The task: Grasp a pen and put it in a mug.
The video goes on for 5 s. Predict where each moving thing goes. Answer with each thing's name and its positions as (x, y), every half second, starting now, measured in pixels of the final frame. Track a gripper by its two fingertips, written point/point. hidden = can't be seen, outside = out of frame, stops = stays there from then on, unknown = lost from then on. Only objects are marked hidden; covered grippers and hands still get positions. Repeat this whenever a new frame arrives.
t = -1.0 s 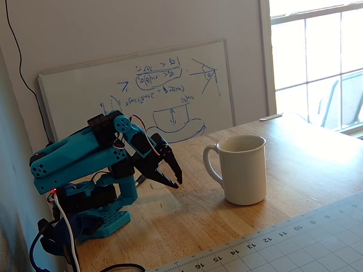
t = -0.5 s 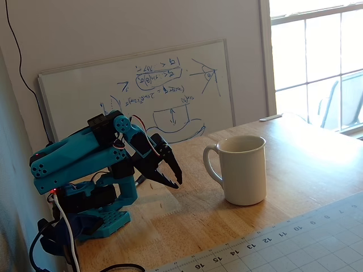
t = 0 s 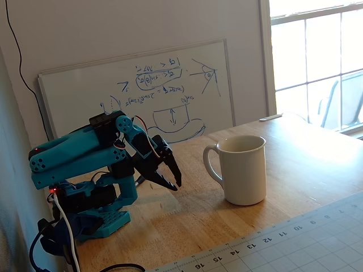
blue and black pen: (147, 173) (147, 173) (147, 173) (147, 173) (147, 173) (147, 173) (147, 173) (148, 169) (156, 144) (183, 107) (212, 73)
black robot gripper: (176, 190)/(180, 186) (182, 151)/(187, 149) (170, 156)/(181, 155) (157, 161)/(174, 162) (146, 167)/(168, 168) (145, 161)/(166, 162) (146, 166)/(164, 167) (151, 164)/(158, 163) (160, 137)/(165, 137) (186, 96)/(189, 98) (212, 59)/(214, 63)

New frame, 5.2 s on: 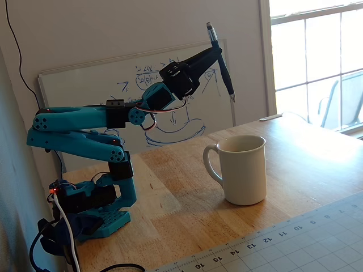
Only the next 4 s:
blue and black pen: (221, 62) (236, 95) (240, 136) (247, 160) stops
black robot gripper: (218, 48)/(221, 52) (234, 79)/(237, 83) (243, 118)/(246, 124) (237, 91)/(244, 97) (230, 81)/(233, 83) (215, 128)/(217, 126) (199, 175)/(201, 170) (182, 189)/(185, 184) (179, 191)/(183, 187)

